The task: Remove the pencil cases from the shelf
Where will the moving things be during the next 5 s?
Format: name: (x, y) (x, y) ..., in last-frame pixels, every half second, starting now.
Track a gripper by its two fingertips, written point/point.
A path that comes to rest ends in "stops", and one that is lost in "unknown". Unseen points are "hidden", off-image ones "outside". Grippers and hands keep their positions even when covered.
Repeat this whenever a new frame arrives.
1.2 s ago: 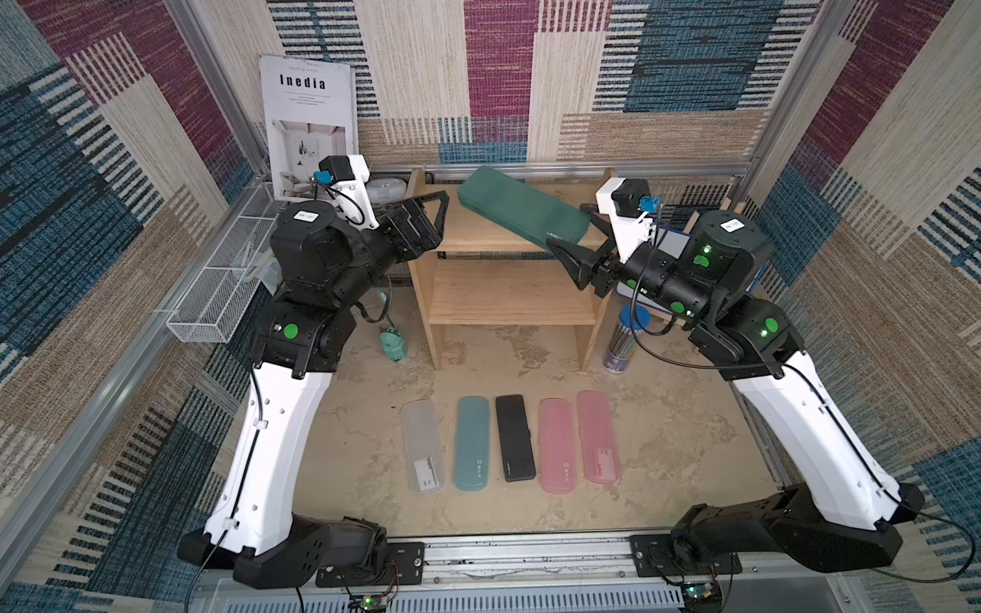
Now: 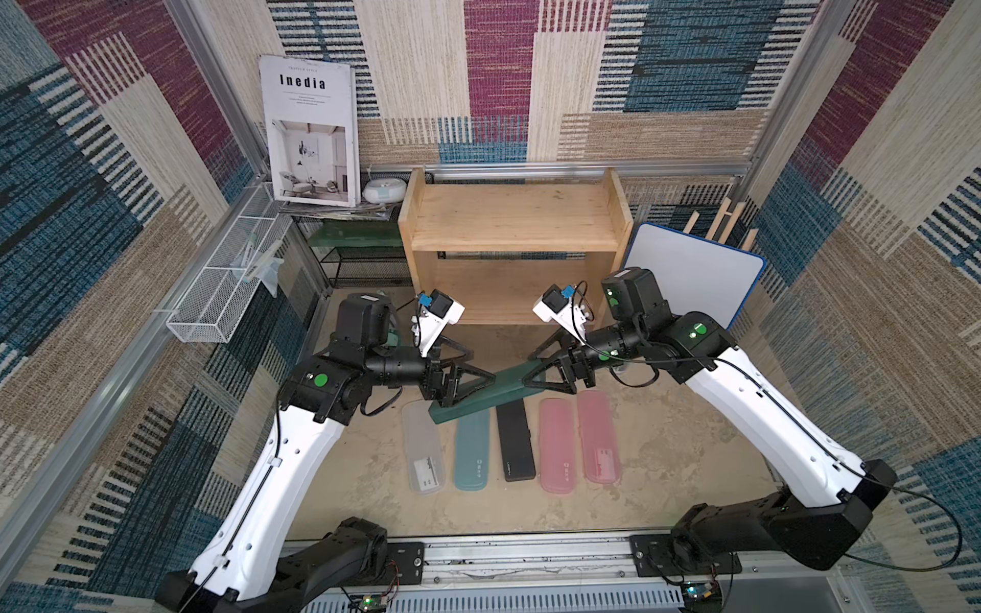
dark green pencil case: (489, 391) (483, 414) (478, 420) (467, 415) (444, 413) (383, 420) (375, 417) (372, 431) (371, 440) stops
robot's left gripper: (474, 356)/(493, 380) (490, 383)/(494, 396) (485, 410)/(490, 419) (487, 416)/(489, 422) (436, 402)/(462, 409) (358, 417)/(393, 414) (348, 432)/(385, 426) (345, 408)/(389, 396) (337, 385)/(382, 375) (351, 383)/(391, 375) (364, 374)/(402, 369)
robot's right gripper: (524, 382)/(528, 362) (528, 398)/(523, 382) (520, 395)/(516, 381) (519, 394)/(515, 381) (533, 352)/(544, 328) (528, 328)/(544, 308) (529, 321)/(545, 305) (529, 313)/(548, 298) (601, 286)/(644, 285) (655, 329)/(699, 342) (658, 346)/(701, 358)

